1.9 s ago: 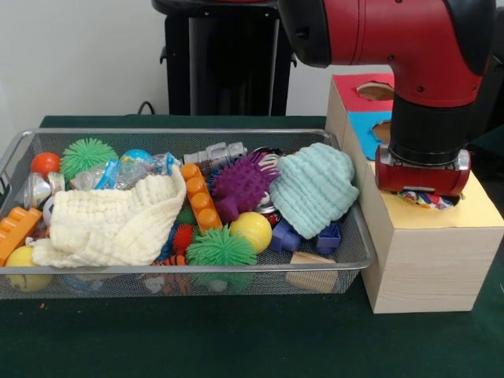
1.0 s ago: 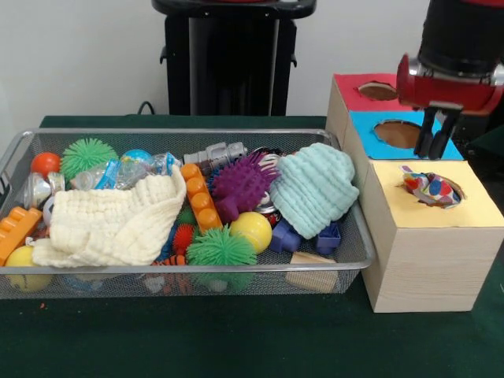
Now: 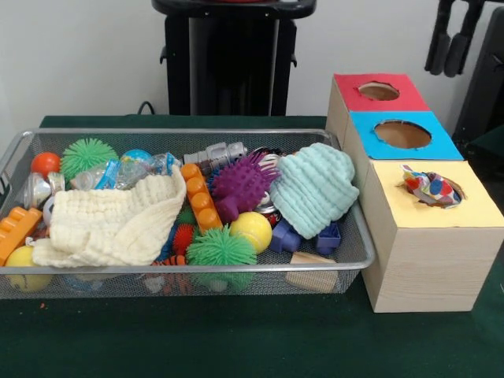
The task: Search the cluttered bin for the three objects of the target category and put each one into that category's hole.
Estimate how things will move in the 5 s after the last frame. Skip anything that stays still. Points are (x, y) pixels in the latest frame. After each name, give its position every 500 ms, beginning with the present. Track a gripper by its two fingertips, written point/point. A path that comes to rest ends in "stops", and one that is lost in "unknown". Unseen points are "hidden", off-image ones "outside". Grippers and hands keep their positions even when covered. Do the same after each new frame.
gripper: (434, 74)/(434, 74) (387, 121)/(387, 121) (387, 175)/(387, 175) (391, 202)/(391, 202) (391, 227)/(391, 227) (423, 213)/(423, 213) (474, 177)/(474, 177) (458, 180)/(458, 180) (408, 211)/(408, 211) stops

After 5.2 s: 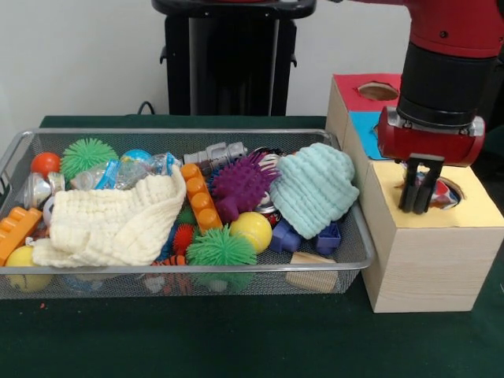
gripper: (407, 212)/(407, 212) (403, 198)/(403, 198) (397, 178)/(397, 178) (407, 184)/(407, 184) (408, 184)/(408, 184) (408, 185)/(408, 185) (419, 171)/(419, 171) (450, 133)/(450, 133) (464, 177)/(464, 177) (441, 209)/(441, 209) (440, 210)/(440, 210)

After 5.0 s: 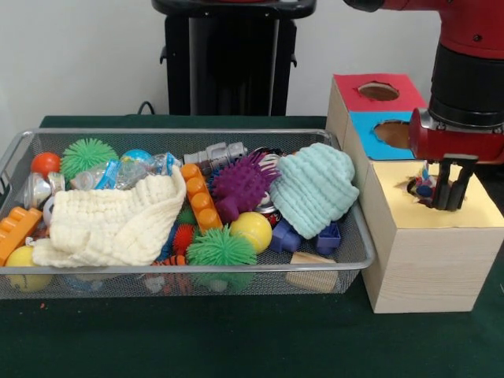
polka-dot cloth: (432, 189) (432, 189) (432, 189) (433, 189) (434, 190) (436, 189) (436, 191) (437, 189) (435, 199) (431, 211) (431, 213)
gripper: (440, 210)/(440, 210) (432, 204)/(432, 204) (415, 170)/(415, 170) (401, 184)/(401, 184) (400, 209)/(400, 209) (404, 206)/(404, 206) (420, 188)/(420, 188) (433, 173)/(433, 173) (420, 195)/(420, 195) (411, 225)/(411, 225) (411, 228)/(411, 228)

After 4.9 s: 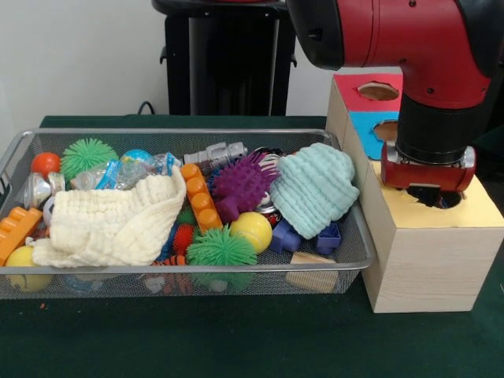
polka-dot cloth: (431, 214) (432, 209) (435, 197) stops
gripper: (411, 228)/(411, 228) (412, 221)/(412, 221) (435, 149)/(435, 149) (460, 84)/(460, 84) (435, 52)/(435, 52) (268, 50)/(268, 50) (151, 88)/(151, 88) (183, 136)/(183, 136) (189, 146)/(189, 146) (178, 137)/(178, 137) (179, 135)/(179, 135)

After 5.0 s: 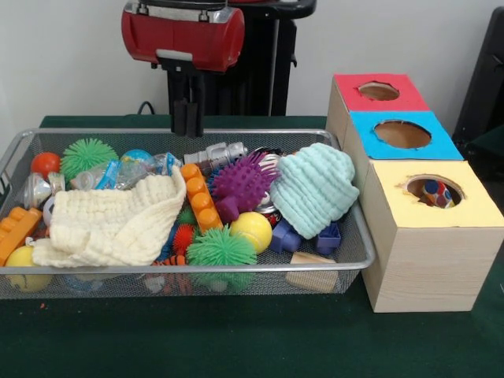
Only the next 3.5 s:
gripper: (179, 135)/(179, 135) (175, 134)/(175, 134) (174, 134)/(174, 134) (183, 138)/(183, 138) (213, 143)/(213, 143) (192, 119)/(192, 119) (119, 87)/(119, 87) (209, 135)/(209, 135)

